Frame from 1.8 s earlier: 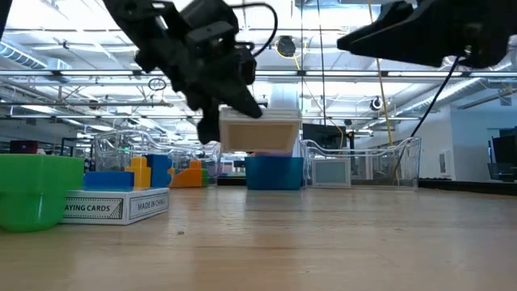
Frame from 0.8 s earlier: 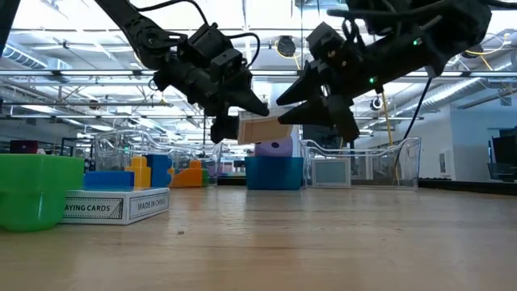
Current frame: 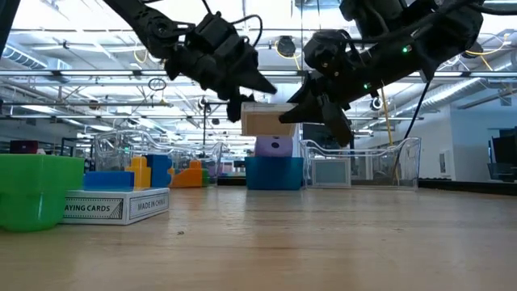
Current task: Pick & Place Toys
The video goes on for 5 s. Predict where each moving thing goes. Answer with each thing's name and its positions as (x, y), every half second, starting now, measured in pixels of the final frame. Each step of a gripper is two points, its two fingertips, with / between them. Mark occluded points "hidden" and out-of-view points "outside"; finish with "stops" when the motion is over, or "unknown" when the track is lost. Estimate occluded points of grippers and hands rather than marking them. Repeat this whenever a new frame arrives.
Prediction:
tan box with white frame: (269, 120) (290, 107) (336, 99) (348, 128) (353, 137) (360, 142) (362, 154) (362, 154) (370, 160) (382, 168) (393, 173)
robot's left gripper: (272, 120)/(272, 97) (273, 91)/(273, 71) (268, 56)/(261, 30) (289, 79)/(274, 49) (310, 97)/(293, 63) (312, 93)/(296, 59) stops
robot's right gripper: (281, 119)/(281, 114) (298, 110)/(298, 105) (341, 90)/(342, 88) (355, 117)/(357, 117) (359, 128)/(362, 128) (367, 134)/(370, 134) (368, 144)/(371, 144) (368, 144)/(371, 144) (367, 144)/(371, 144) (367, 144)/(371, 144) (358, 118)/(362, 120)

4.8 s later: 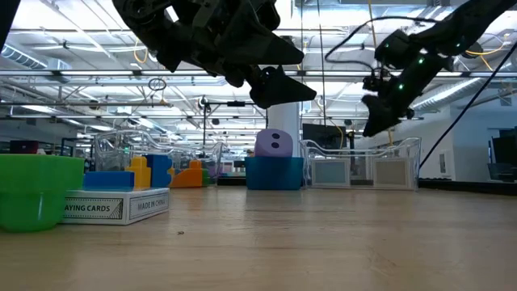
blue building block: (108, 184) (108, 184) (108, 184) (108, 184) (108, 184) (116, 174) (153, 126) (191, 77) (219, 56) (240, 51) (262, 47)
robot's left gripper: (312, 94)/(297, 61) (305, 90)/(294, 60) (232, 103)/(223, 80) (169, 126)/(168, 110) (126, 158)/(123, 151) (122, 190)/(113, 193) (119, 192)/(115, 194) (161, 111)/(159, 108) (249, 59)/(249, 46) (277, 58)/(277, 40) (288, 48)/(287, 27)
robot's right gripper: (366, 137)/(370, 137) (339, 81)/(339, 86) (336, 61)/(329, 67) (328, 98)/(322, 101) (326, 91)/(319, 98) (330, 106)/(323, 112) (330, 106)/(323, 112) (329, 103)/(322, 109) (329, 47)/(315, 52) (310, 40)/(289, 44) (298, 58)/(286, 58)

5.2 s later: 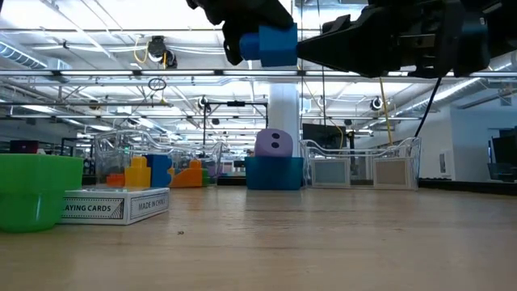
blue building block: (271, 45) (274, 45) (277, 45) (281, 45) (273, 40) (266, 39) (264, 31) (261, 16) hidden hidden hidden
robot's left gripper: (289, 45)/(289, 27) (299, 54)/(299, 35) (301, 50)/(300, 31) (307, 47)/(306, 28) (308, 48)/(307, 29) (295, 43)/(293, 11) (242, 8)/outside (262, 1)/outside outside outside outside
robot's right gripper: (289, 58)/(286, 58) (285, 48)/(285, 48) (287, 37)/(283, 39) (285, 33)/(280, 37) (282, 39)/(281, 39) (275, 35)/(275, 35) (271, 56)/(271, 56) (270, 26)/(270, 26) outside outside outside

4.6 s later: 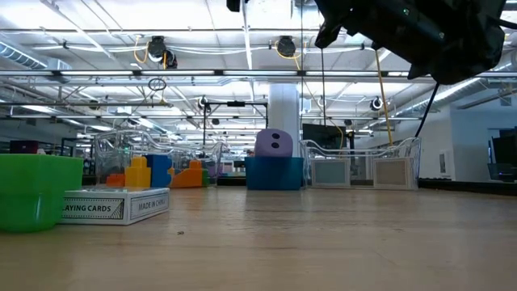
blue building block: hidden hidden hidden hidden (209, 28) (161, 87) (128, 130) (120, 156) (105, 170) (106, 178) (106, 178)
robot's left gripper: outside outside outside outside (217, 18)/(220, 12) (170, 86)/(175, 85) (136, 124)/(141, 124) (125, 154)/(131, 154) (123, 157)/(131, 156) (166, 109)/(173, 103) (181, 21)/(182, 10)
robot's right gripper: outside outside outside outside outside/(287, 1) outside/(284, 11) stops

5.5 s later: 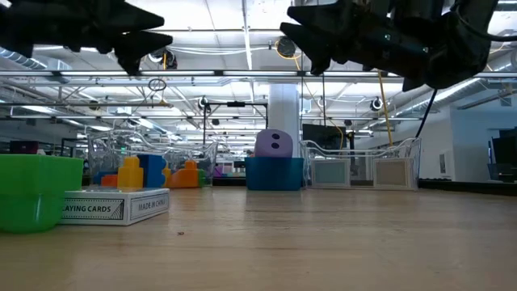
robot's left gripper: (174, 35)/(167, 19) (139, 78)/(121, 61) (84, 139)/(56, 130) (34, 181)/outside (37, 182)/outside (32, 188)/outside (29, 194)/outside (19, 189)/outside (8, 185)/(2, 185) (78, 128)/(76, 128) (154, 78)/(155, 79)
robot's right gripper: (286, 13)/(280, 27) (282, 47)/(277, 59) (276, 65)/(274, 75) (272, 82)/(272, 91) (273, 87)/(272, 96) (273, 88)/(273, 97) (273, 93)/(273, 102) stops

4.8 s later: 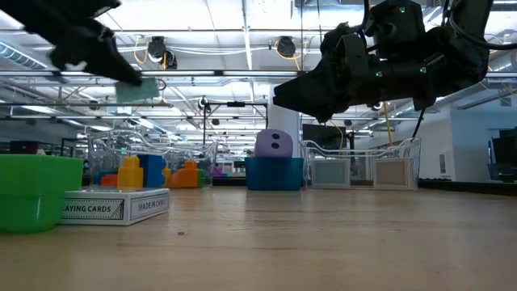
small light teal box: (137, 90) (155, 116) (173, 143) (181, 167) (175, 179) stops
robot's left gripper: (139, 86)/(138, 87) (171, 100)/(172, 100) (180, 144)/(180, 144) (184, 153)/(187, 154) (188, 128)/(193, 129) (181, 78)/(184, 73) (190, 89)/(186, 81) (160, 83)/(137, 67) (121, 162)/(97, 146) (72, 169)/(38, 148) (112, 180)/(89, 165)
robot's right gripper: (274, 94)/(273, 103) (274, 94)/(274, 103) (274, 98)/(274, 106) (274, 98)/(274, 106) (275, 100)/(274, 108) (275, 100)/(274, 108) (275, 100)/(274, 108) (274, 88)/(273, 97) (278, 80)/(275, 92) (279, 87)/(276, 99) (277, 93)/(277, 104)

